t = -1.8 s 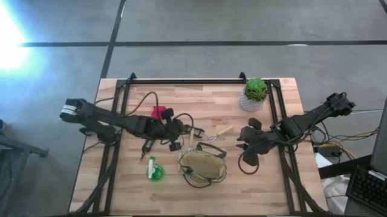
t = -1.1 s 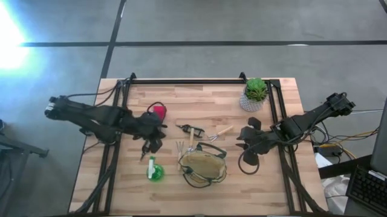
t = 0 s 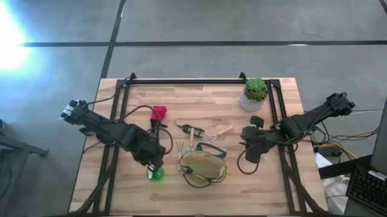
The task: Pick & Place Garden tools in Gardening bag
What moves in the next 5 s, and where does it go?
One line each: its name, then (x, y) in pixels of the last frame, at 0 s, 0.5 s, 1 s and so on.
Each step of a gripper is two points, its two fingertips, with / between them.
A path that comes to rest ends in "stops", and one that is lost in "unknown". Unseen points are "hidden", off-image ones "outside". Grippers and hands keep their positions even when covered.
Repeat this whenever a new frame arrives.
green spray bottle: (154, 171) (154, 171) (154, 171) (153, 171) (151, 172) (151, 172) (158, 164) (174, 145) (182, 142) (190, 143) (195, 144)
robot's left gripper: (147, 161)/(147, 161) (144, 156)/(150, 160) (149, 158)/(155, 162) (148, 159)/(154, 163) (150, 161)/(153, 164) (150, 163)/(151, 165) (153, 154)/(154, 156) (165, 136)/(166, 138) (180, 135)/(180, 138) (189, 138)/(189, 140) (190, 138)/(189, 140)
robot's right gripper: (240, 143)/(240, 137) (240, 143)/(240, 137) (240, 143)/(240, 137) (240, 143)/(241, 138) (240, 143)/(241, 138) (240, 143)/(240, 137) (240, 143)/(240, 138) (236, 138)/(237, 134) (225, 140)/(226, 135) (216, 136)/(216, 130) (201, 139)/(202, 133)

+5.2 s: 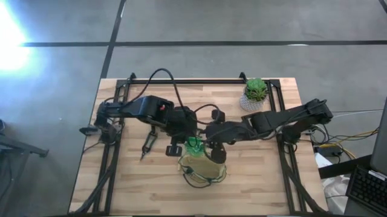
green spray bottle: (193, 144) (195, 151) (198, 153) (199, 154) (199, 154) (199, 153) (199, 153) (198, 152) (201, 152) (203, 153) (206, 154)
robot's left gripper: (187, 137)/(187, 139) (188, 143)/(187, 146) (193, 146)/(192, 148) (193, 145)/(193, 148) (193, 145)/(193, 148) (193, 145)/(192, 148) (193, 144)/(193, 147) (193, 144)/(193, 148) (195, 139)/(193, 148) (192, 134)/(190, 145) (196, 126)/(195, 137)
robot's right gripper: (200, 140)/(201, 134) (207, 141)/(207, 134) (209, 146)/(209, 140) (201, 152)/(201, 144) (198, 150)/(198, 143) (193, 152)/(194, 144) (193, 147)/(193, 145) (193, 146)/(193, 145) (194, 146)/(194, 145) (196, 146)/(196, 145) (204, 150)/(205, 148)

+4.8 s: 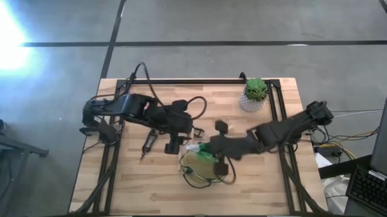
green spray bottle: (205, 153) (208, 155) (208, 156) (208, 155) (210, 158) (210, 156) (211, 161) (211, 164) (212, 166) (214, 167) (215, 169)
robot's left gripper: (193, 127)/(192, 138) (193, 120)/(193, 131) (181, 114)/(182, 124) (173, 113)/(175, 122) stops
robot's right gripper: (201, 148)/(201, 147) (208, 151)/(209, 150) (210, 150)/(210, 149) (210, 149)/(211, 148) (214, 154)/(215, 153) (218, 151)/(219, 151) (218, 156)/(218, 155) (218, 160)/(219, 160) (219, 161)/(219, 160) (221, 163)/(221, 162) (222, 164)/(222, 163)

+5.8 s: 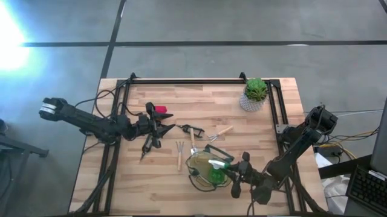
robot's left gripper: (174, 115)/(176, 125) (174, 115)/(176, 125) (174, 116)/(176, 126) (175, 117)/(176, 126) (175, 119)/(177, 128) (162, 117)/(165, 125) (151, 107)/(157, 112) (149, 109)/(157, 116) (153, 112)/(162, 119) (154, 116)/(161, 122) (158, 116)/(159, 118)
robot's right gripper: (221, 169)/(222, 167) (220, 172)/(221, 167) (215, 177)/(217, 170) (211, 169)/(212, 163) (211, 162)/(212, 156) (210, 162)/(211, 156) (211, 161)/(212, 155) (212, 161)/(213, 155) stops

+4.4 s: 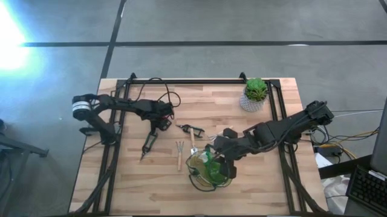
red and black gardening gloves: (159, 117) (159, 117) (160, 115) (165, 115) (171, 128) (177, 141) (186, 151) (200, 155) (213, 159) (215, 164) (214, 168)
robot's left gripper: (153, 116)/(161, 123) (157, 117)/(159, 118) (161, 116)/(162, 118) (167, 116)/(168, 118) (177, 130)/(177, 133) (180, 139)/(179, 142) (192, 155)/(190, 158) (205, 158)/(203, 161) (213, 156)/(212, 159) (216, 156)/(215, 159) (213, 164)/(212, 167)
robot's right gripper: (215, 161)/(216, 154) (215, 160)/(216, 155) (215, 160)/(216, 155) (215, 155)/(215, 151) (220, 148)/(221, 145) (229, 141)/(230, 139) (237, 137)/(237, 134) (237, 140)/(237, 136) (237, 140)/(237, 137) (237, 141)/(237, 138) (238, 145)/(237, 142)

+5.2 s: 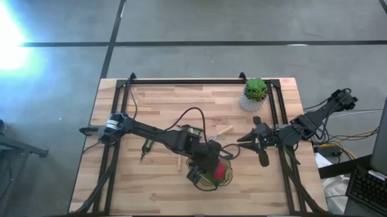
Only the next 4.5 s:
red and black gardening gloves: (214, 169) (214, 170) (213, 169) (211, 166) (209, 164) stops
robot's left gripper: (214, 168)/(212, 171) (214, 168)/(212, 171) (213, 165)/(210, 171) (213, 157)/(208, 170) (209, 153)/(204, 166) (190, 142)/(186, 156) (174, 122)/(174, 135) (155, 111)/(159, 123) (144, 115)/(150, 125) (152, 118)/(157, 127)
robot's right gripper: (238, 145)/(237, 142) (238, 145)/(237, 142) (238, 145)/(237, 142) (238, 145)/(237, 141) (238, 145)/(237, 142) (238, 145)/(237, 141) (237, 145)/(237, 142) (238, 145)/(237, 141) (237, 145)/(237, 141) (237, 134)/(237, 131)

